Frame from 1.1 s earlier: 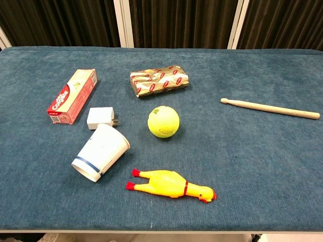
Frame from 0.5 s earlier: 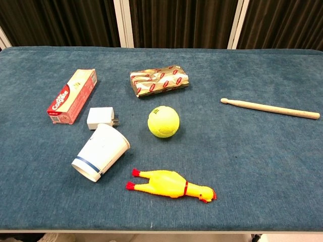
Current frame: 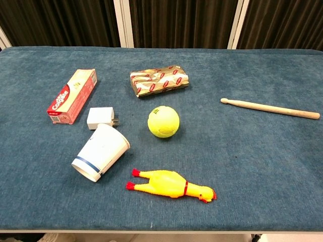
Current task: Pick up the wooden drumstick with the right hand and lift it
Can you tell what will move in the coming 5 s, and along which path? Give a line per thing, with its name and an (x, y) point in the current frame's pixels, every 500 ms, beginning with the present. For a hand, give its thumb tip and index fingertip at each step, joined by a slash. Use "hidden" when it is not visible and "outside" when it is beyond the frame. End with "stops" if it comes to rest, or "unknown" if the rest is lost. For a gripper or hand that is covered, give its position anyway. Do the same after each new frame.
wooden drumstick: (271, 108) (271, 108) (271, 108) (271, 108) (271, 108) (271, 108) (271, 108) (270, 108) (265, 104) (257, 83) (237, 48)
right robot hand: outside (308, 93)/(299, 73) (284, 106)/(280, 92) (277, 110)/(277, 97) (269, 111)/(270, 101) (264, 110)/(266, 103) (261, 110)/(265, 104) (258, 108)/(263, 104) (253, 106)/(259, 100) (246, 84)/(252, 79) (226, 47)/(233, 42)

